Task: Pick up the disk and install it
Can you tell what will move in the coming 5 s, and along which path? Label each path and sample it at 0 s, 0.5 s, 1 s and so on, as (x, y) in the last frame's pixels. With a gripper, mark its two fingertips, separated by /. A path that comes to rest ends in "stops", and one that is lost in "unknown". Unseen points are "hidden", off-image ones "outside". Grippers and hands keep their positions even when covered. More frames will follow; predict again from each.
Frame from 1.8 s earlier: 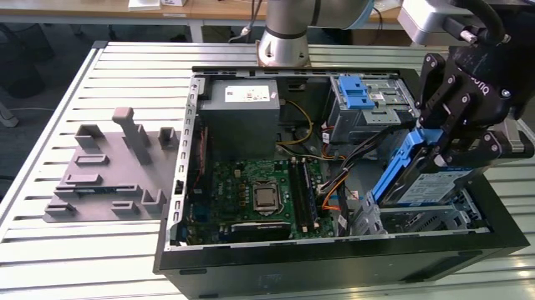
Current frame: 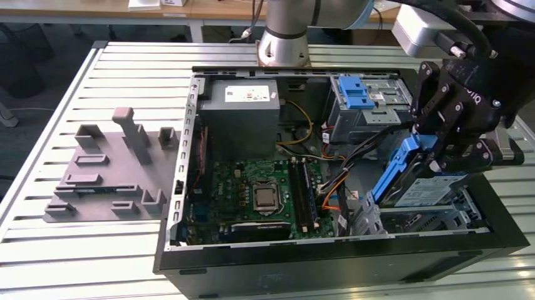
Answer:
hard disk in blue caddy: (414, 187) (410, 194) (406, 201) (402, 208) (399, 215) stops
gripper: (414, 154)/(423, 173) (413, 156)/(422, 174) (412, 157)/(421, 175) (411, 159)/(419, 177) (405, 165)/(415, 187) (408, 177)/(409, 177) (408, 177)/(408, 178) (408, 177)/(408, 178) (410, 177)/(410, 178) (413, 176)/(414, 177) (417, 173)/(417, 173)

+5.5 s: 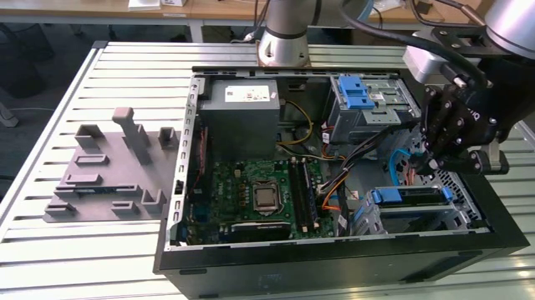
gripper: (425, 170)/(426, 170) (427, 170)/(428, 170) (430, 167)/(431, 168) (435, 163)/(436, 164) (439, 161)/(439, 161) (440, 160)/(441, 161) (438, 156)/(439, 157) (436, 150)/(440, 158) (436, 151)/(439, 159) stops

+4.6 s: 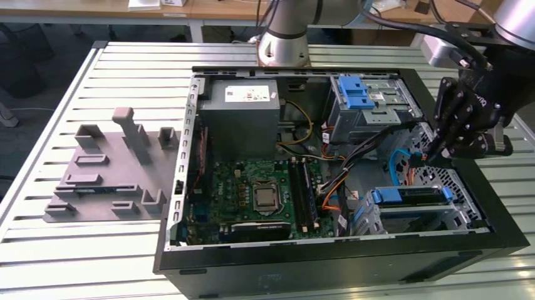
gripper: (435, 154)/(438, 161) (433, 153)/(436, 160) (431, 150)/(434, 157) (432, 151)/(435, 158) (433, 153)/(436, 160) (434, 155)/(435, 158) (433, 157)/(434, 160) (433, 159)/(435, 163) (434, 161)/(436, 165) (435, 166)/(437, 170) (435, 170)/(437, 174)

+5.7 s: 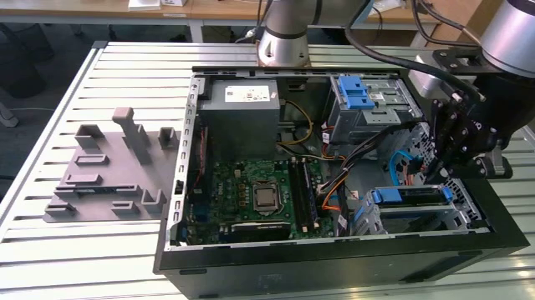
gripper: (435, 175)/(437, 179) (432, 175)/(434, 179) (431, 176)/(433, 180) (431, 179)/(433, 183) (431, 181)/(433, 184) (430, 181)/(432, 185) (430, 182)/(432, 186) stops

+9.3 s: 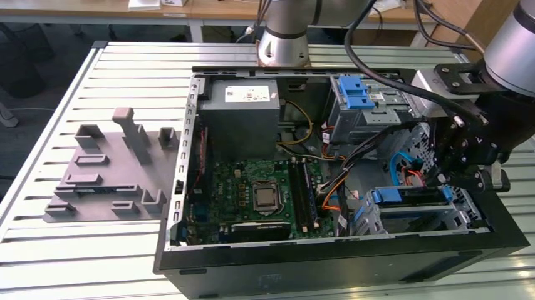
gripper: (434, 181)/(435, 181) (436, 179)/(436, 180) (437, 178)/(437, 178) (435, 178)/(435, 178) (433, 177)/(433, 178) (431, 176)/(431, 177) (429, 176)/(429, 176) (429, 176)/(429, 176) stops

